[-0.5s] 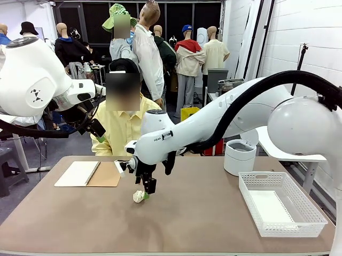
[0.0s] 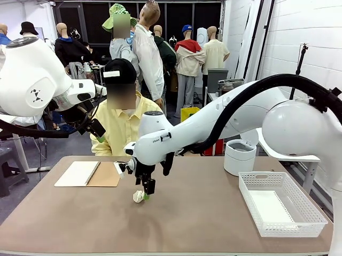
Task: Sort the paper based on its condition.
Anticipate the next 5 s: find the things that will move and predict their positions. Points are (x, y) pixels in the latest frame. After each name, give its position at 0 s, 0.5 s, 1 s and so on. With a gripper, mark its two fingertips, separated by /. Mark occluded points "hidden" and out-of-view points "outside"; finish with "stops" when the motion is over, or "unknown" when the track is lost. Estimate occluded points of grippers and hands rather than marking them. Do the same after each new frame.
crumpled white paper ball: (139, 196) (139, 196) (139, 196) (139, 196) (138, 197) (137, 196) (139, 192) (162, 178) (186, 171) (188, 170) (200, 158)
robot's right gripper: (133, 185)/(141, 200) (133, 187)/(140, 202) (133, 187)/(140, 202) (133, 189)/(141, 203) (133, 193)/(139, 204) (134, 197)/(136, 201) (136, 192)/(136, 193) (169, 181)/(169, 181) (191, 174)/(191, 174) (190, 176)/(190, 176) (208, 159)/(208, 159)

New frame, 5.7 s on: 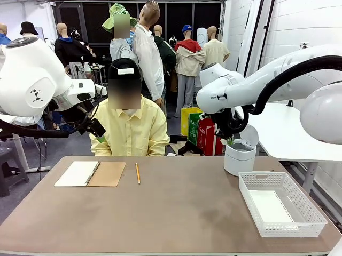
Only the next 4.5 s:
crumpled white paper ball: (226, 141) (230, 138) (234, 139) (239, 142) (239, 144) (239, 144) (240, 148) (240, 155) hidden hidden
robot's right gripper: (235, 141)/(234, 141) (241, 135)/(240, 136) (241, 140)/(240, 140) (246, 142)/(245, 142) (246, 143)/(245, 144) (247, 143)/(247, 144) (250, 139)/(243, 145) (253, 134)/(239, 146) stops

